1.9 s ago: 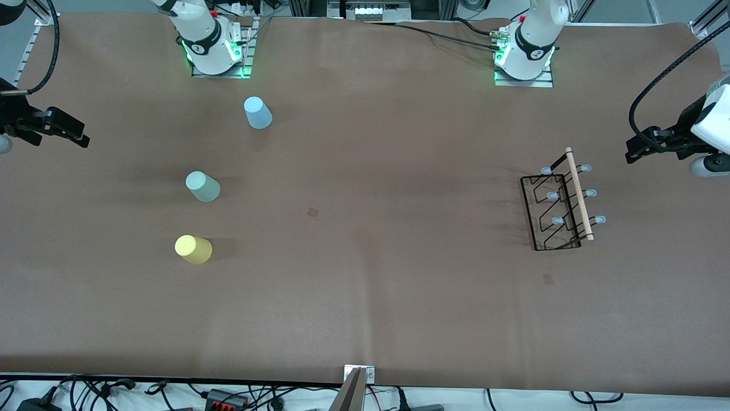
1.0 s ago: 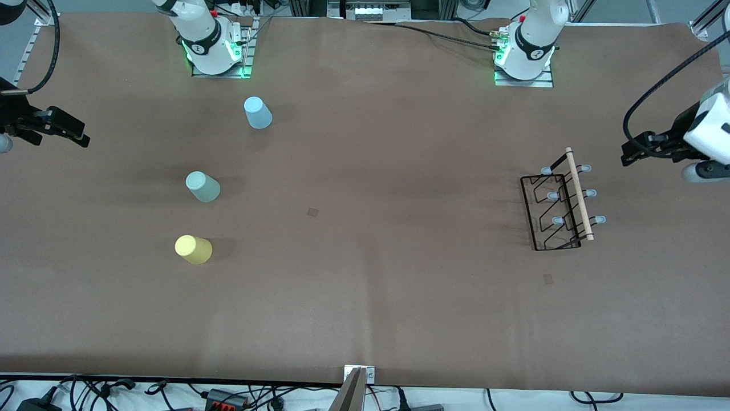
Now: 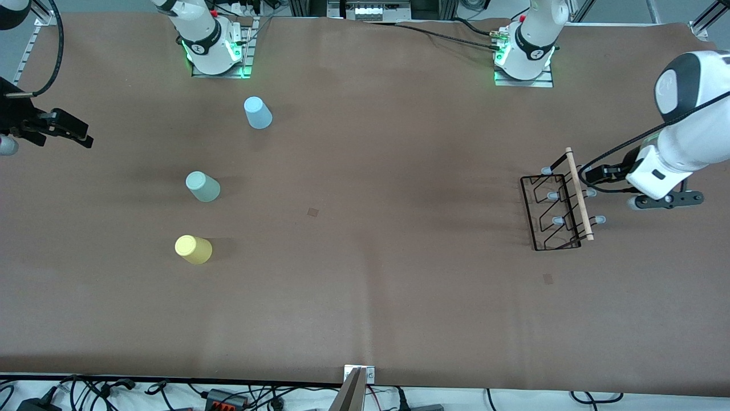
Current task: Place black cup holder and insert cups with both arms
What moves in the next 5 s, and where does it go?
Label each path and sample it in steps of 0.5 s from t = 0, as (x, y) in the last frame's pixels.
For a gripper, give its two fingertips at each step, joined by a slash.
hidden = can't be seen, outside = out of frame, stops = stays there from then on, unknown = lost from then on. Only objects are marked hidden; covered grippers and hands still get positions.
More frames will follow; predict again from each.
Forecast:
black wire cup holder with wooden handle: (561, 204) (561, 204) (561, 204) (561, 204) (561, 204) (557, 204) (542, 203) (490, 193) (415, 176) (399, 175) (382, 175)
robot's left gripper: (590, 183)/(627, 180) (566, 187)/(600, 186) (566, 187)/(590, 187) (564, 188)/(583, 188) (571, 190)/(581, 190) (573, 190)/(578, 190) (556, 188)/(562, 188) (499, 174)/(505, 175) (422, 158)/(428, 159) (381, 151)/(386, 152) (363, 156)/(368, 157)
robot's right gripper: (45, 142)/(89, 144) (69, 155)/(109, 157) (98, 163)/(135, 163) (127, 175)/(161, 174) (150, 184)/(183, 182) (158, 185)/(191, 182) (168, 184)/(199, 181) (176, 185)/(206, 183) (177, 183)/(207, 181) (182, 183)/(211, 181) (184, 181)/(212, 180)

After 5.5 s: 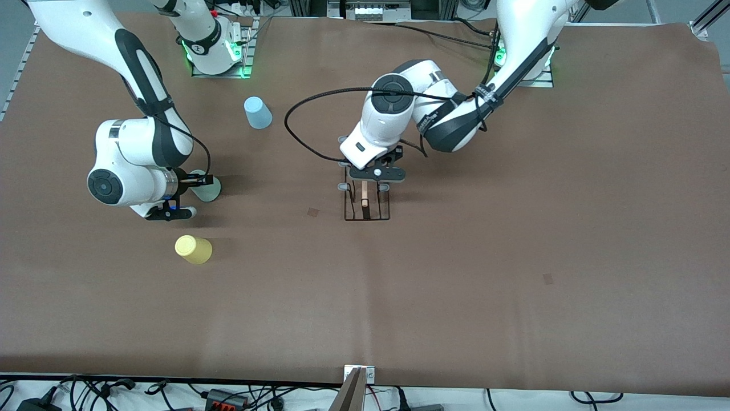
pale green cup: (204, 186) (204, 184) (251, 174) (305, 151) (334, 143) (343, 141) hidden hidden hidden hidden hidden
robot's left gripper: (363, 161)/(377, 162) (410, 167)/(448, 165) (490, 175)/(531, 174) (559, 172)/(601, 173) (584, 170)/(628, 170) (588, 160)/(632, 156) (592, 160)/(634, 154) (586, 159)/(630, 153) stops
robot's right gripper: (188, 180)/(208, 179) (181, 180)/(203, 177) (234, 169)/(257, 163) (287, 144)/(311, 138) (318, 136)/(341, 130) (326, 133)/(349, 127) (327, 134)/(350, 128) (329, 135)/(351, 130) (331, 138)/(353, 132) (333, 141)/(354, 136) (328, 145)/(360, 139)

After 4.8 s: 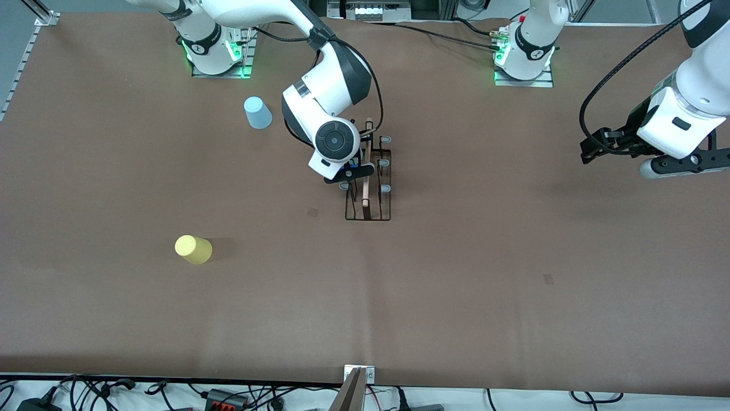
yellow cup: (193, 249) (193, 249) (193, 249) (193, 249) (193, 249) (193, 249) (195, 248) (210, 239) (225, 231) (286, 214) (327, 197)
robot's right gripper: (331, 143)/(357, 138) (318, 146)/(351, 141) (227, 190)/(263, 197) (168, 241)/(202, 246) (165, 248)/(197, 250) (169, 250)/(200, 251) (172, 247)/(202, 249) (179, 244)/(201, 244) (207, 231)/(230, 228) (275, 211)/(300, 210) (312, 193)/(336, 193)

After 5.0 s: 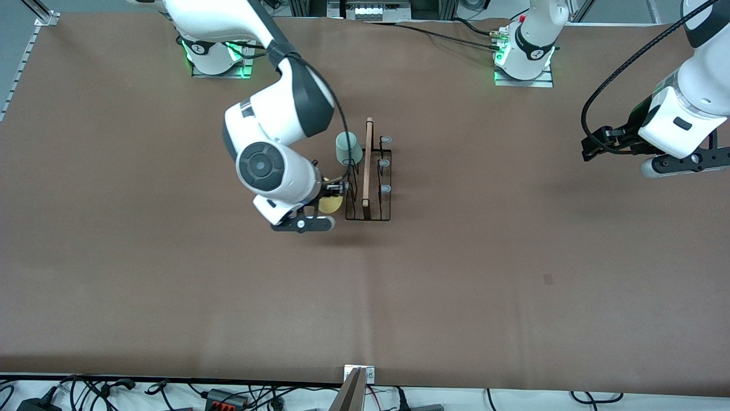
yellow cup: (326, 198) (341, 195) (346, 194) stops
robot's right gripper: (311, 193)/(335, 193) (328, 191)/(352, 190) (330, 191)/(353, 191) (333, 190)/(356, 190) (327, 190)/(360, 189) (274, 202)/(311, 207) (203, 214)/(243, 220) (143, 219)/(182, 228) (58, 208)/(98, 215) (28, 192)/(71, 197) (33, 175)/(77, 179)

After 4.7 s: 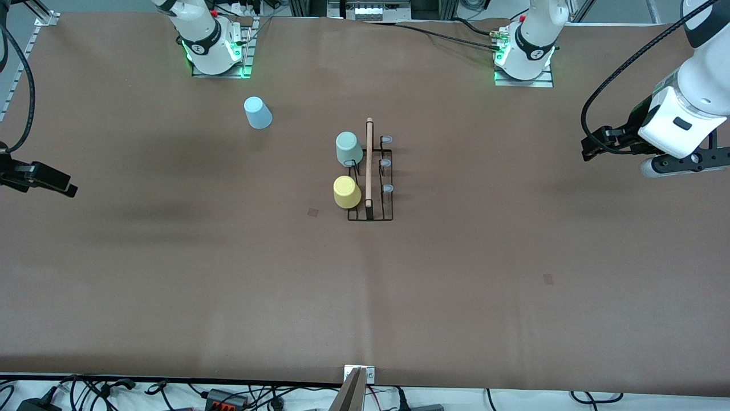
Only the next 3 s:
robot's right gripper: (30, 187)/(73, 192) (41, 161)/(84, 165) (47, 152)/(89, 156) (47, 152)/(90, 156) (51, 153)/(94, 156) (49, 147)/(92, 150) (48, 145)/(91, 148)

